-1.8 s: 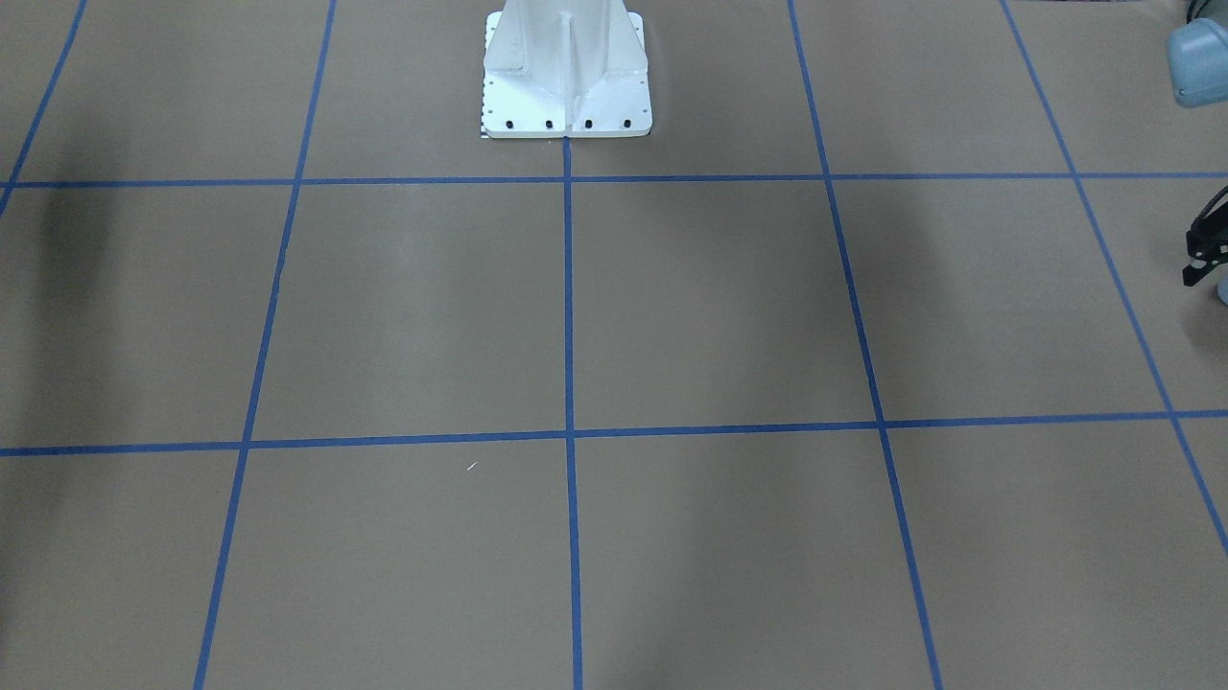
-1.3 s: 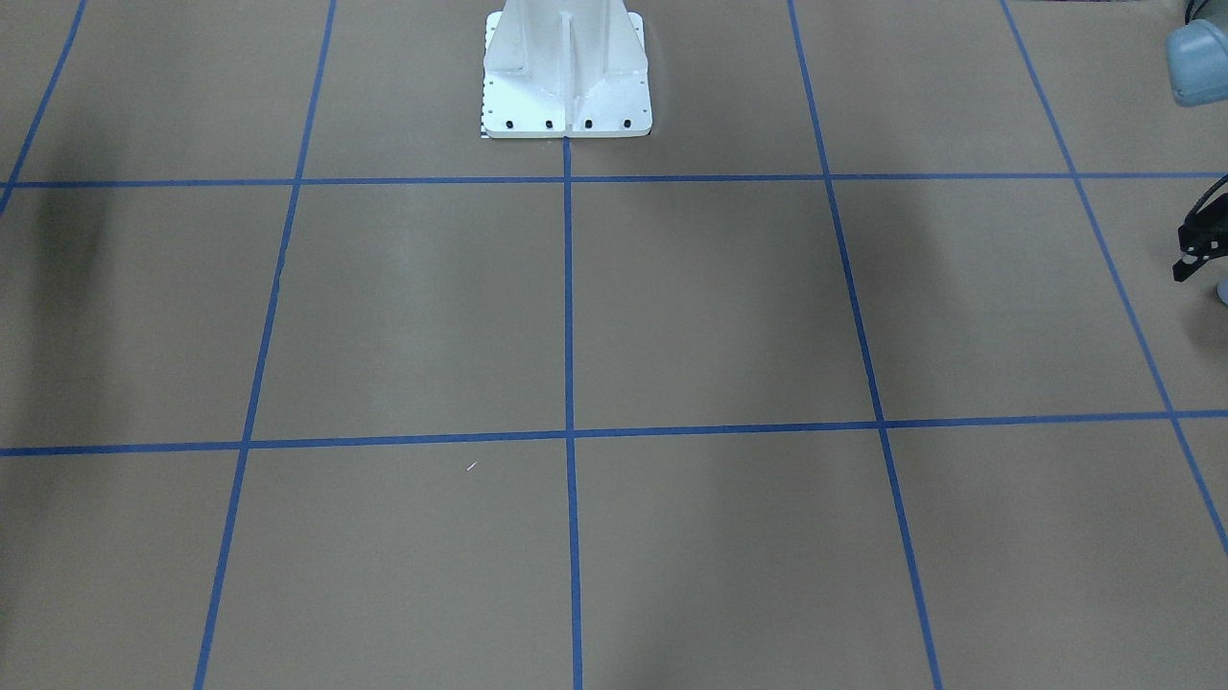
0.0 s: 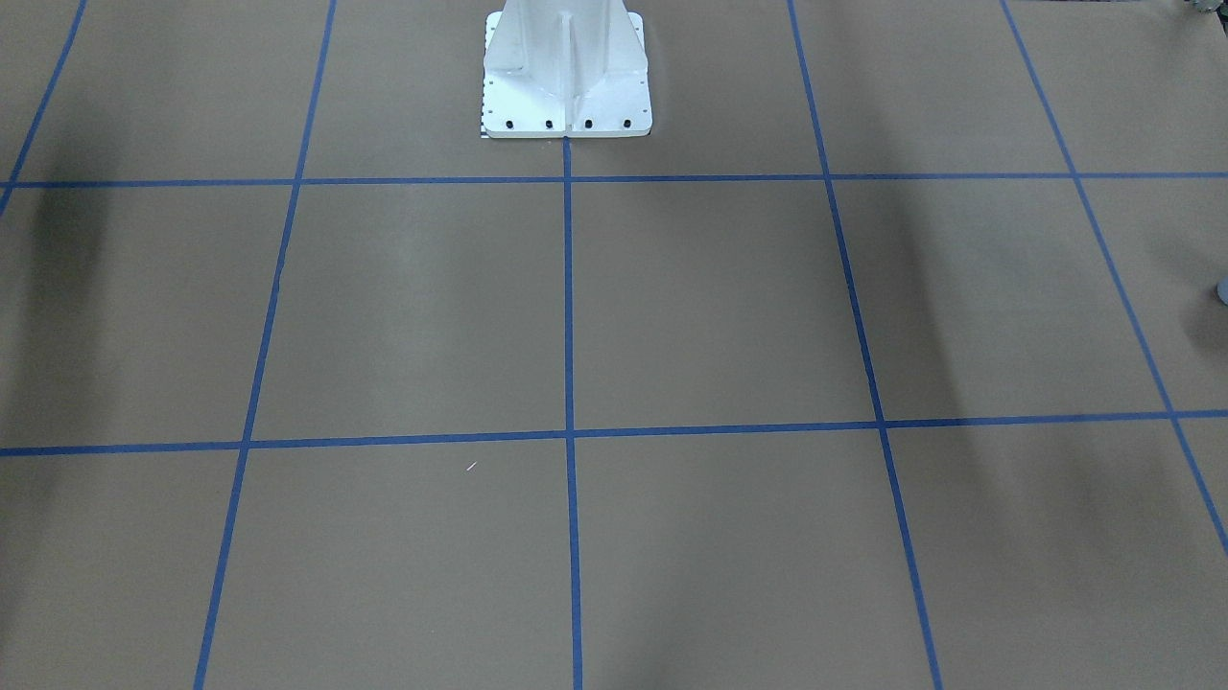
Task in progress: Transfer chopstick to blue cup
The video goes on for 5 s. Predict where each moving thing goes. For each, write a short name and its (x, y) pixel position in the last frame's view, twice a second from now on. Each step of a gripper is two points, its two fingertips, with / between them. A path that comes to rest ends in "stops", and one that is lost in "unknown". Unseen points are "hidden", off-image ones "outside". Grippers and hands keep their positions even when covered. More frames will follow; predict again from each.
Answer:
blue cup: (1226, 289) (1226, 289) (1226, 289) (1226, 288) (1226, 287) (1226, 286) (1226, 288) (1147, 301) (1012, 321) (877, 340) (735, 345)
robot's left gripper: outside outside outside outside outside outside outside outside (1226, 301)/(1225, 300) (905, 331)/(901, 331) (675, 330)/(671, 331)

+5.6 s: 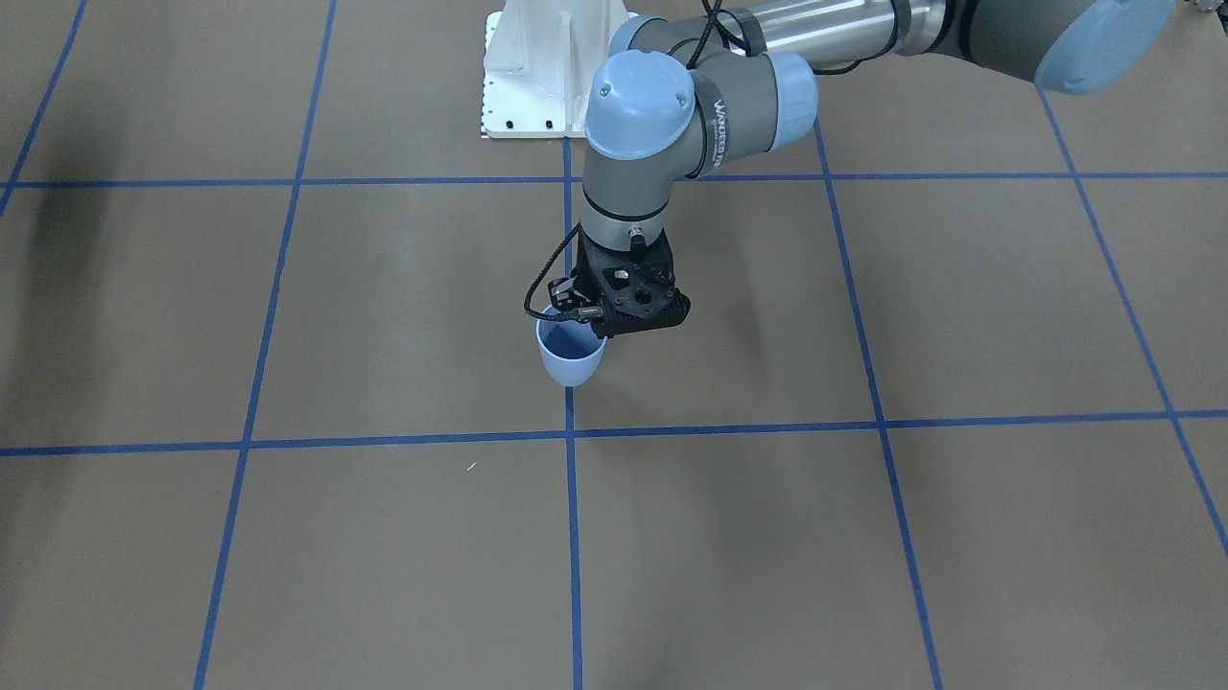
robot's left gripper: (607, 331)/(603, 332) (599, 324)/(595, 324) (591, 329)/(586, 330) (623, 315)/(570, 318) (703, 278)/(629, 280) (727, 281)/(654, 285) (731, 285)/(658, 290) stops

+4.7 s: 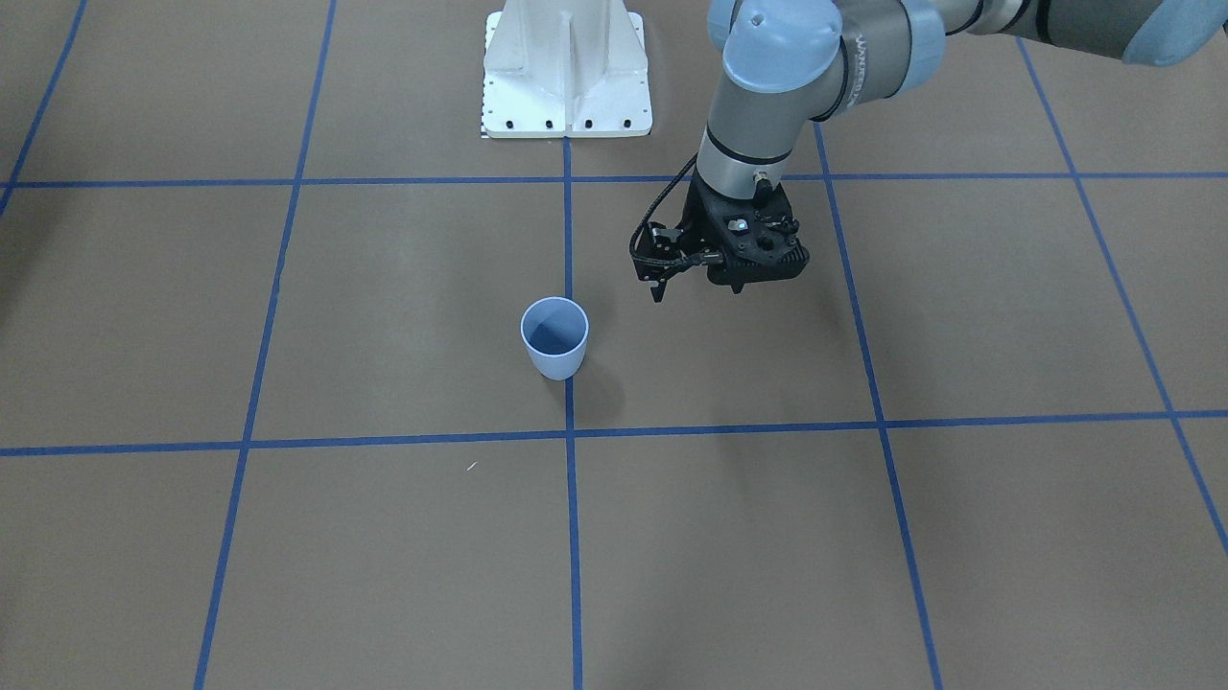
robot's left gripper: (732, 289)/(660, 295) (731, 288)/(659, 295) (729, 287)/(658, 294) (729, 287)/(658, 294) (728, 286)/(656, 293) (727, 285)/(656, 292) (730, 288)/(658, 296) (727, 288)/(656, 295) (725, 291)/(654, 298) (731, 290)/(660, 296) (777, 283)/(705, 285)

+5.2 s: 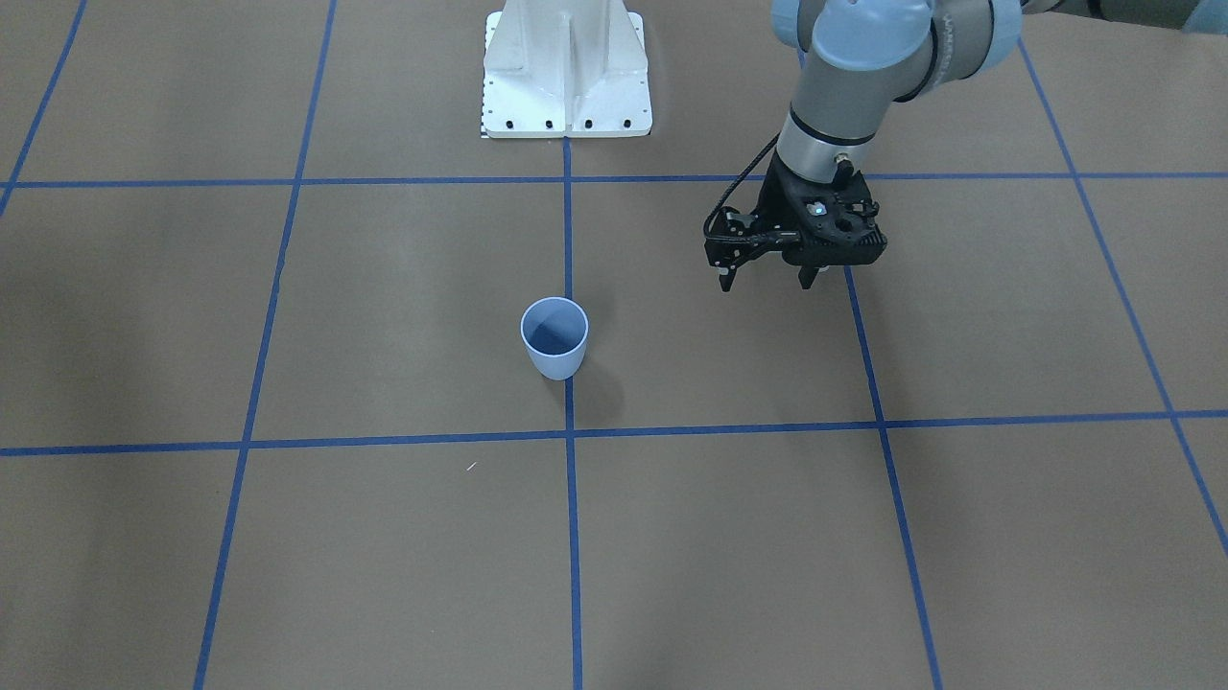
pink chopstick: hidden hidden (426, 259) (442, 267) (462, 278) (487, 291) (524, 311) (561, 332) (585, 337) (591, 324) (591, 324)
robot's left gripper: (799, 285)/(726, 286) (868, 295)/(794, 294) (900, 321)/(824, 320) (901, 331)/(826, 329) (900, 332)/(825, 330) (900, 332)/(826, 331) (900, 332)/(826, 331) (900, 332)/(825, 330) (899, 331)/(825, 330) (901, 332)/(827, 330) (959, 336)/(881, 330)
robot's right gripper: outside (95, 256)/(87, 255) (364, 239)/(357, 238) (438, 256)/(431, 256) (450, 263)/(443, 263) (449, 263)/(442, 263) (446, 279)/(439, 279) (459, 287)/(449, 286) (489, 280)/(427, 275) (370, 283)/(294, 277) (120, 309)/(41, 313)

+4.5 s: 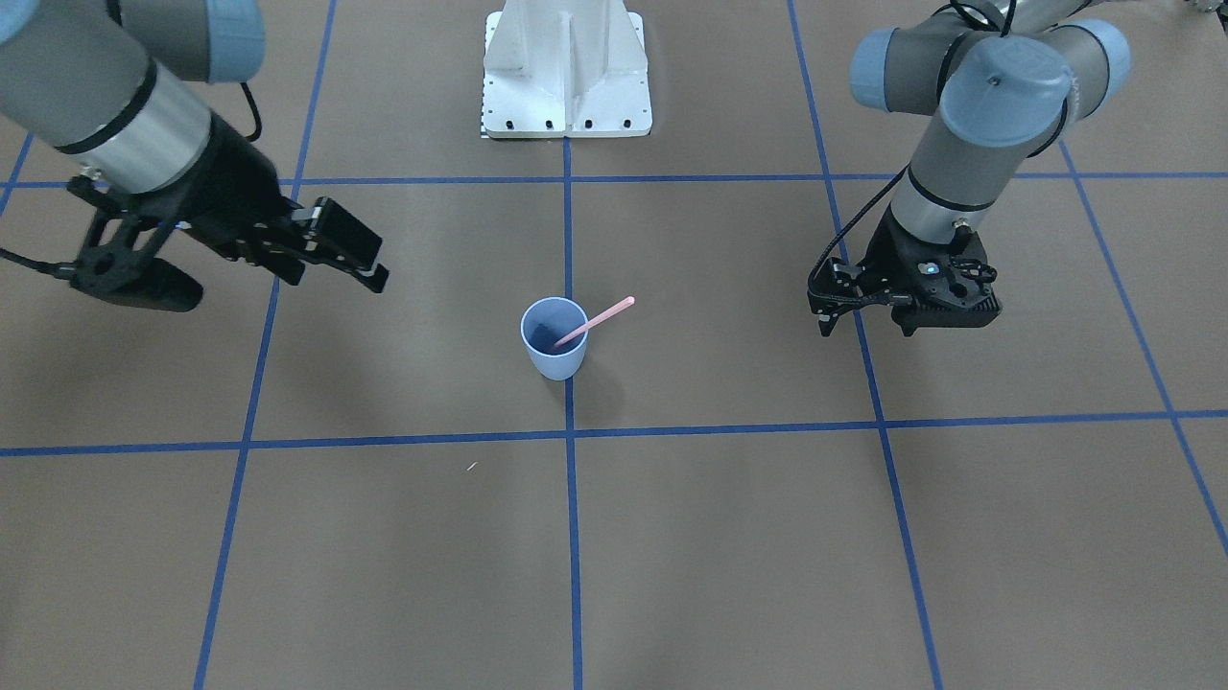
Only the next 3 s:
robot's left gripper: (901, 332)/(826, 330) (951, 335)/(874, 330) (1104, 338)/(1022, 325) (1219, 336)/(1135, 320) outside/(1178, 311) outside/(1174, 303) outside/(1159, 294)
robot's right gripper: (386, 281)/(309, 274) (139, 309)/(60, 312) outside outside stops

